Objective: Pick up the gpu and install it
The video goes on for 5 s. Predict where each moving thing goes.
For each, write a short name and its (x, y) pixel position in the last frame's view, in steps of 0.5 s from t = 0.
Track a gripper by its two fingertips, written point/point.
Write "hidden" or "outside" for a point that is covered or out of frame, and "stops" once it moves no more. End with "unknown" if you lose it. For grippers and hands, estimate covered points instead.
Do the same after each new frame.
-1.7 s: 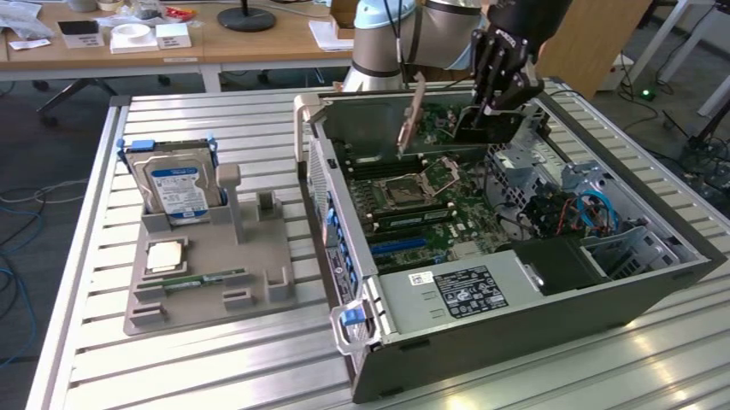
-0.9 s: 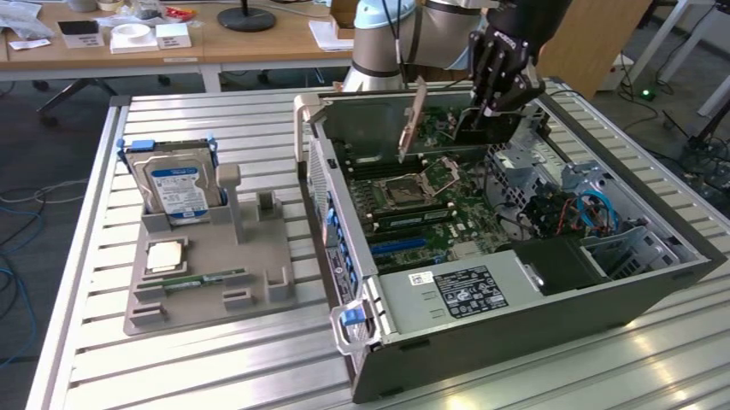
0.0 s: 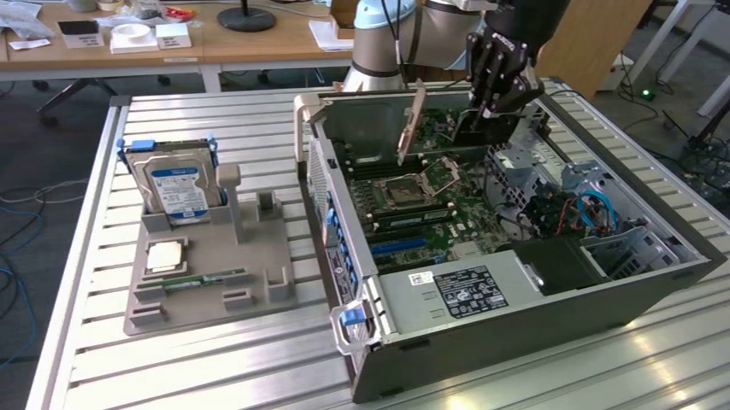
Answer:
gripper: (471, 122)/(477, 129) (470, 123)/(476, 131) (470, 124)/(476, 132) (470, 124)/(476, 132) (470, 125)/(475, 132) (469, 128)/(474, 136) (467, 132)/(473, 139) stops

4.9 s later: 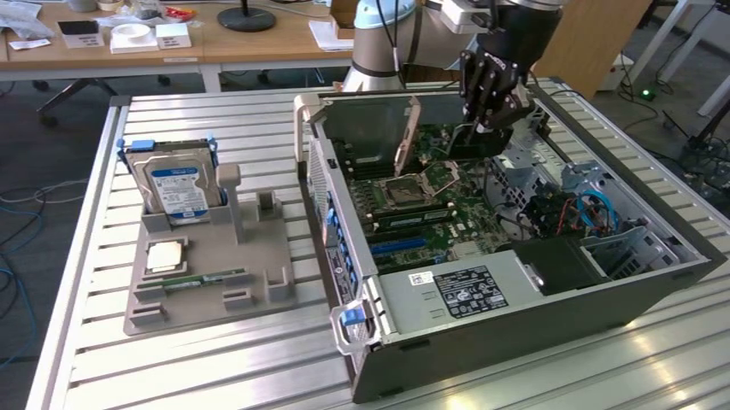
green graphics card with black cooler: (453, 141) (453, 141) (452, 143) (452, 145) (452, 150) (451, 154) (450, 157) (448, 160) (446, 163) (444, 167) (443, 170)
gripper: (466, 135)/(471, 143) (466, 136)/(471, 144) (466, 136)/(471, 144) (465, 138)/(471, 146) (466, 142)/(471, 150) (467, 146)/(473, 154) (466, 150)/(471, 158) (463, 153)/(469, 161) (461, 156)/(467, 164) (459, 159)/(465, 168) (457, 164)/(463, 173)

